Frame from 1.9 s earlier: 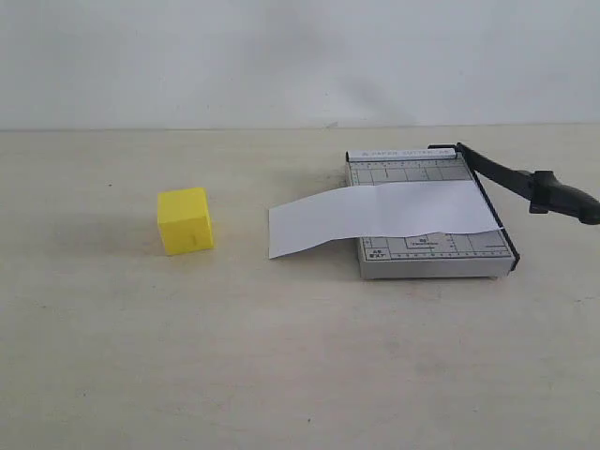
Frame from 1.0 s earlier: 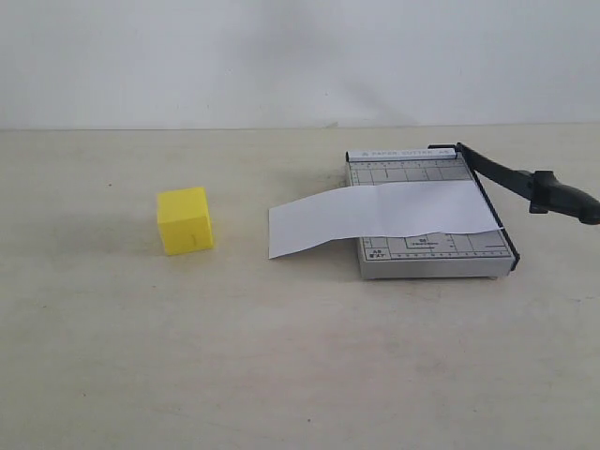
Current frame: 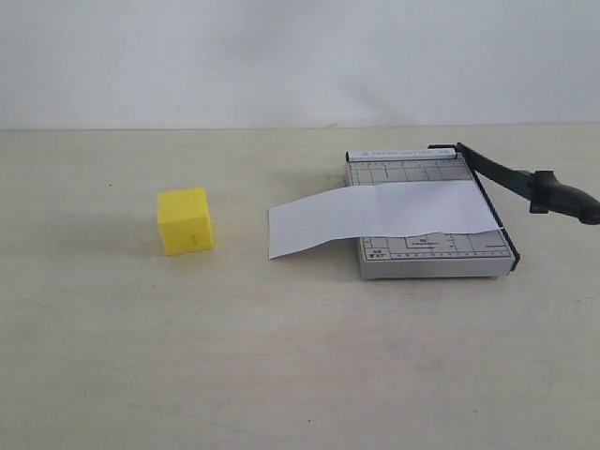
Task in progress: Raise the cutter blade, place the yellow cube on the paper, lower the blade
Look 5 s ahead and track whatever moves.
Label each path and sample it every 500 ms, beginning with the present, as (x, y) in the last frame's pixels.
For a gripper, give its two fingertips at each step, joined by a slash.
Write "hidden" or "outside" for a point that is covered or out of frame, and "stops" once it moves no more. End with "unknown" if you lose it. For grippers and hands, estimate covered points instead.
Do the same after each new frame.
right gripper: outside outside outside outside outside outside outside (537, 61)/(530, 94) (481, 75)/(497, 92) (544, 68)/(560, 78) (581, 63)/(598, 68)

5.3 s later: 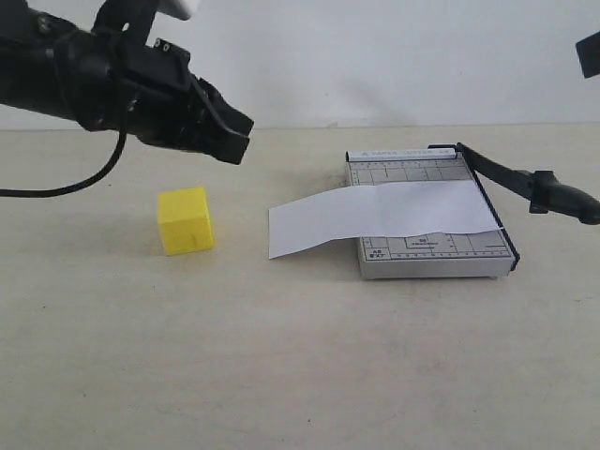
white paper strip: (381, 214) (381, 214) (381, 214) (381, 213) (382, 212) (382, 210) (398, 215) (396, 214) (397, 213) (398, 212) (402, 212)
left gripper: (243, 154)/(250, 128) (350, 202)/(340, 150) (400, 220)/(384, 165) (394, 259)/(382, 207) (400, 260)/(389, 207) (407, 260)/(397, 208) (438, 267)/(428, 212) (439, 249)/(431, 192) (428, 241)/(420, 185) (415, 248)/(407, 194) (408, 255)/(400, 202)
right gripper: (580, 60)/(598, 66) (580, 55)/(597, 61) (583, 58)/(598, 64) (583, 56)/(598, 62) (582, 51)/(598, 56) (581, 45)/(598, 51) (580, 41)/(598, 47) (580, 41)/(598, 47) (580, 40)/(598, 45) stops

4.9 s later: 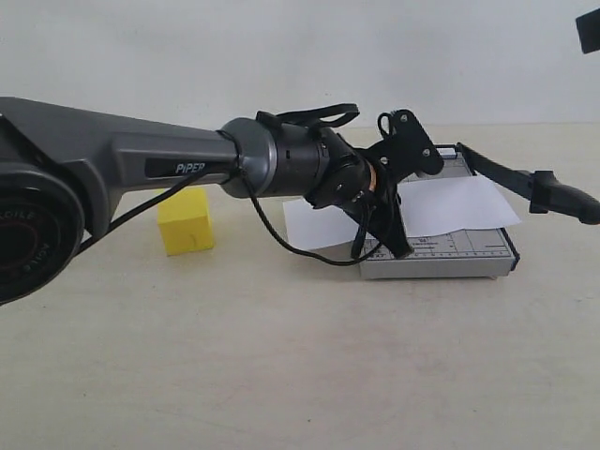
white paper strip: (398, 211) (415, 217) stops
left gripper: (405, 253)/(397, 201) (422, 264)/(412, 209) (349, 186)/(361, 159) (128, 90)/(186, 109) (118, 148)/(177, 169) (138, 183)/(202, 197) (137, 179)/(205, 194) (136, 175)/(208, 191) (136, 176)/(211, 192) (140, 193)/(214, 209) (144, 209)/(216, 226)
right gripper: (579, 37)/(597, 42) (578, 33)/(596, 38) (577, 37)/(595, 44) (565, 34)/(586, 49) (563, 50)/(578, 63) (563, 53)/(578, 64) (564, 55)/(579, 64) (565, 57)/(580, 64) (565, 59)/(580, 65) stops

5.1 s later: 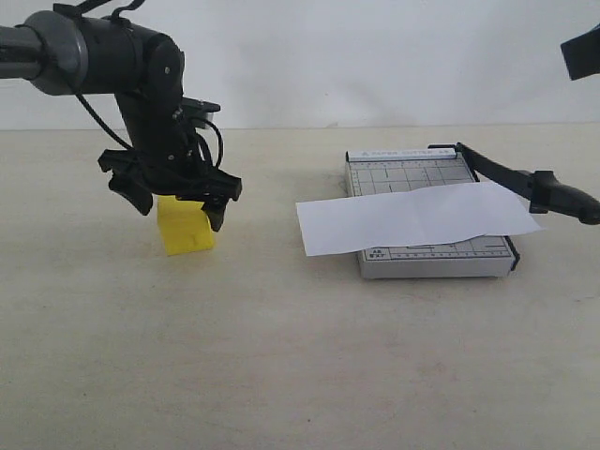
yellow cube: (185, 220) (208, 199) (232, 177) (266, 164) (339, 180) (383, 193) (383, 201) (386, 207) (397, 202) (405, 190) (404, 193)
left gripper: (145, 213)/(217, 230) (171, 192)/(236, 210) (197, 172)/(255, 190) (233, 159)/(285, 178) (313, 177)/(355, 198) (361, 191)/(398, 213) (360, 199)/(397, 223) (364, 206)/(400, 231) (375, 201)/(412, 226) (382, 187)/(420, 213) (381, 185)/(421, 213)

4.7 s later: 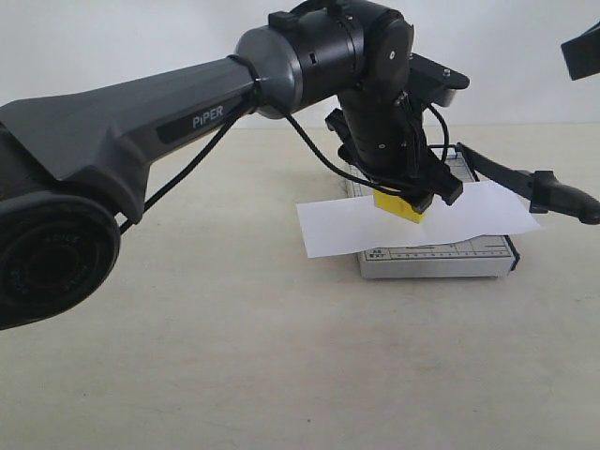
right gripper: (567, 63)/(581, 66) (567, 63)/(581, 66) (567, 63)/(581, 66) (567, 63)/(581, 66) (567, 63)/(581, 65) (566, 57)/(580, 60) (569, 67)/(584, 72) (574, 81)/(588, 87) (535, 143)/(562, 160) (522, 183)/(545, 202) (515, 192)/(545, 208)

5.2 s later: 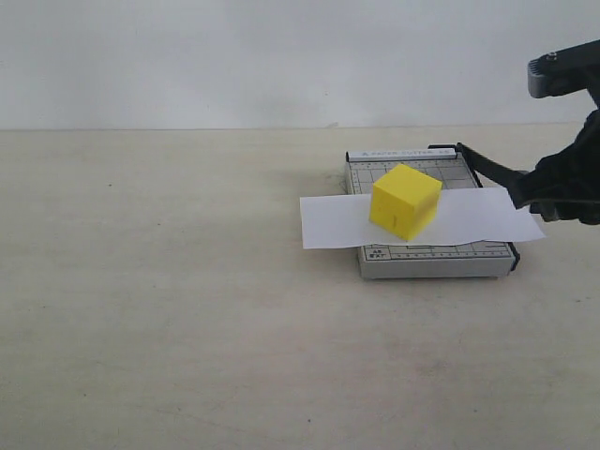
black cutter blade arm: (534, 188) (534, 188) (534, 188) (536, 169) (535, 173) (531, 208) (527, 223) (525, 229) (525, 230) stops
right gripper: (513, 195)/(545, 210) (515, 194)/(560, 206) (515, 193)/(561, 205) (516, 158)/(562, 175) (517, 166)/(562, 181) (512, 234)/(557, 241) (511, 267)/(558, 270) (510, 282)/(559, 286) (510, 283)/(559, 288) (510, 286)/(558, 292) (509, 289)/(557, 296)

